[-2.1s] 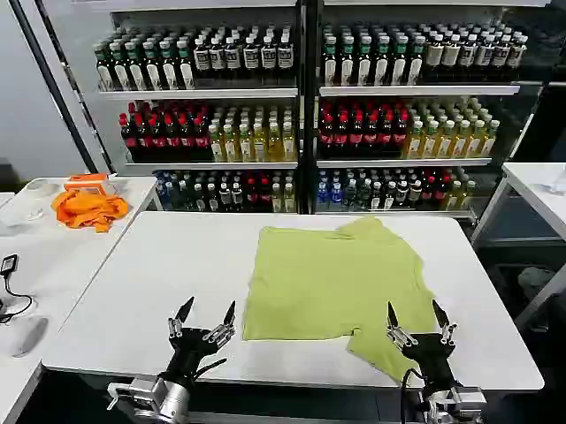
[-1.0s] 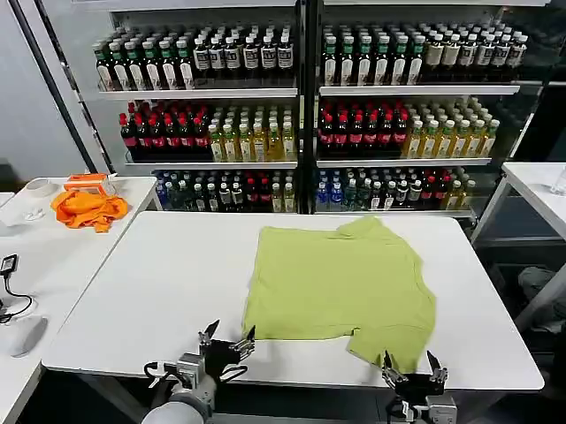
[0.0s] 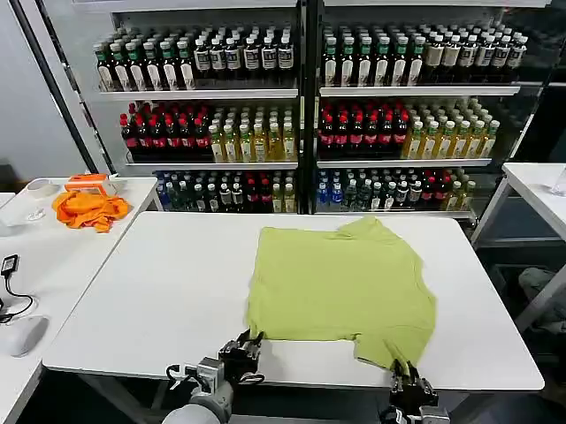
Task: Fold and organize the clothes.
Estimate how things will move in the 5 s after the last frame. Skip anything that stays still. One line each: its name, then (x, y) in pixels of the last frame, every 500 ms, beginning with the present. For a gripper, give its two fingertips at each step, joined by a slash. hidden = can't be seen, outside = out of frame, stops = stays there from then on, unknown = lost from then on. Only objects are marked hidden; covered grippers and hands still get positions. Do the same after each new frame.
lime green T-shirt: (344, 291) (345, 294) (340, 297) (335, 284) (335, 283) (334, 282) (334, 282) (335, 282) (337, 283) (342, 289) (340, 305)
robot's left gripper: (256, 336)/(257, 336) (261, 341)/(262, 341) (246, 335)/(247, 335) (241, 317)/(243, 317) (255, 303)/(256, 304) (246, 302)/(274, 308) (242, 306)/(270, 311) (252, 310)/(252, 310) (254, 311)/(254, 311) (254, 313)/(255, 313) (243, 329)/(245, 329)
robot's right gripper: (401, 363)/(401, 363) (406, 359)/(406, 359) (418, 343)/(418, 343) (409, 305)/(409, 305) (401, 289)/(401, 289) (381, 299)/(412, 293) (396, 307)/(428, 303) (418, 324)/(422, 323) (419, 329)/(419, 329) (423, 333)/(423, 333) (408, 354)/(442, 353)

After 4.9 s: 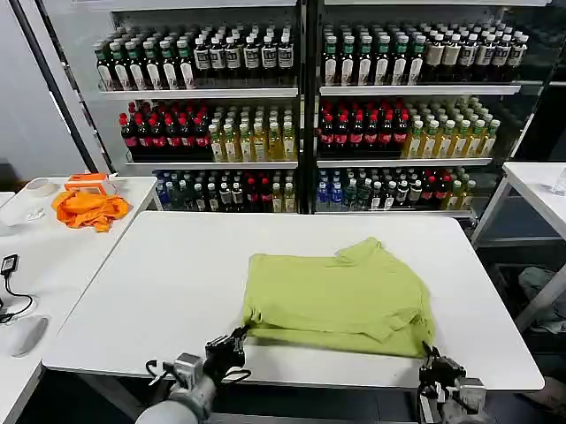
lime green T-shirt: (341, 302) (334, 317) (330, 319) (330, 319) (330, 319) (325, 318) (321, 317) (319, 317) (321, 319) (325, 323) (326, 330)
robot's left gripper: (246, 325)/(247, 325) (219, 335)/(251, 344) (198, 311)/(229, 318) (221, 282)/(249, 288) (236, 267)/(262, 273) (252, 270)/(253, 271) (254, 274)/(254, 274) (254, 276)/(255, 276) (255, 270)/(256, 270) (251, 277)/(252, 278) (250, 297)/(250, 297)
robot's right gripper: (425, 349)/(425, 349) (414, 349)/(450, 346) (402, 307)/(435, 306) (373, 271)/(400, 270) (362, 256)/(387, 256) (367, 254)/(367, 254) (366, 260)/(366, 260) (368, 259)/(368, 259) (375, 253)/(375, 253) (394, 265)/(394, 265) (406, 290)/(406, 290)

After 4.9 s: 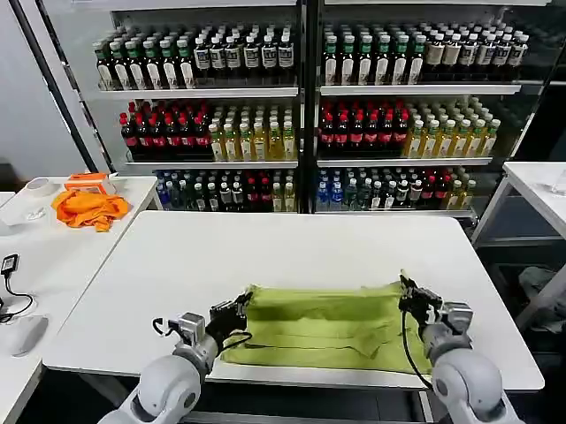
lime green T-shirt: (326, 329) (325, 335) (325, 335) (324, 336) (321, 335) (317, 334) (278, 328) (246, 322) (260, 324) (274, 326) (277, 327)
robot's left gripper: (250, 293)/(251, 293) (232, 301)/(259, 309) (228, 307)/(257, 313) (243, 318)/(243, 318) (244, 325)/(244, 325) (243, 322)/(243, 322) (195, 302)/(196, 302) (166, 275)/(166, 275) (239, 277)/(240, 277) (282, 293)/(308, 292) (294, 297)/(320, 297)
robot's right gripper: (405, 282)/(405, 282) (389, 307)/(420, 307) (393, 307)/(426, 306) (395, 314)/(429, 313) (396, 314)/(430, 314) (397, 312)/(431, 312) (398, 306)/(432, 307) (395, 306)/(429, 306) stops

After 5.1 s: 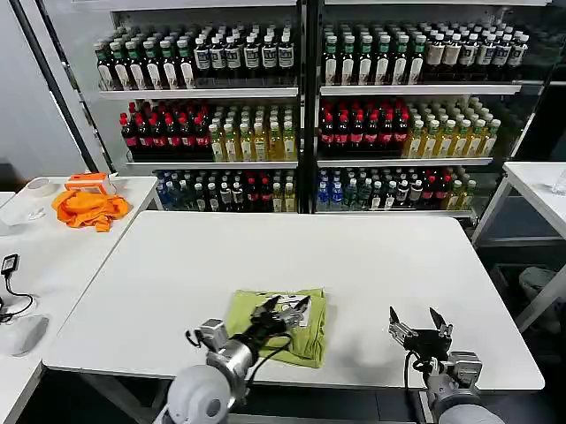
lime green T-shirt: (277, 327) (277, 327) (278, 327) (281, 327) (270, 325) (185, 291) (127, 265) (175, 296) (215, 297) (220, 300) (220, 300)
robot's left gripper: (286, 296)/(312, 296) (229, 303)/(255, 300) (237, 310)/(255, 306) (249, 312)/(250, 312) (246, 304)/(247, 303) (168, 276)/(168, 275) (130, 241)/(130, 241) (202, 283)/(203, 284) (242, 279)/(267, 289) (286, 269)/(312, 275) (225, 258)/(251, 258)
robot's right gripper: (393, 307)/(426, 307) (392, 306)/(425, 306) (394, 307)/(428, 307) (394, 306)/(427, 307) (392, 304)/(426, 305) (386, 297)/(419, 298) (379, 292)/(411, 293) (382, 293)/(414, 294) (385, 294)/(418, 296) (373, 292)/(405, 293) (299, 281)/(327, 282)

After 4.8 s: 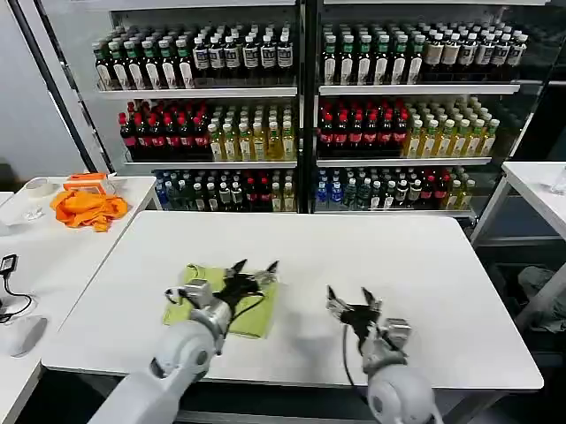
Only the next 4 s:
lime green T-shirt: (220, 300) (220, 300) (220, 299) (229, 295) (278, 281) (327, 267) (330, 266) (333, 265) (335, 264)
robot's left gripper: (258, 259)/(284, 261) (191, 259)/(219, 257) (173, 263)/(201, 261) (173, 264)/(201, 261) (181, 265)/(209, 262) (186, 269)/(214, 266) (190, 272)/(218, 269) (198, 274)/(226, 272) (206, 278)/(235, 277)
robot's right gripper: (333, 287)/(362, 287) (261, 276)/(287, 277) (261, 280)/(261, 280) (261, 273)/(261, 273) (309, 257)/(309, 257) (359, 245)/(359, 245) (357, 237)/(382, 232) (376, 251)/(404, 246) (401, 287)/(434, 284)

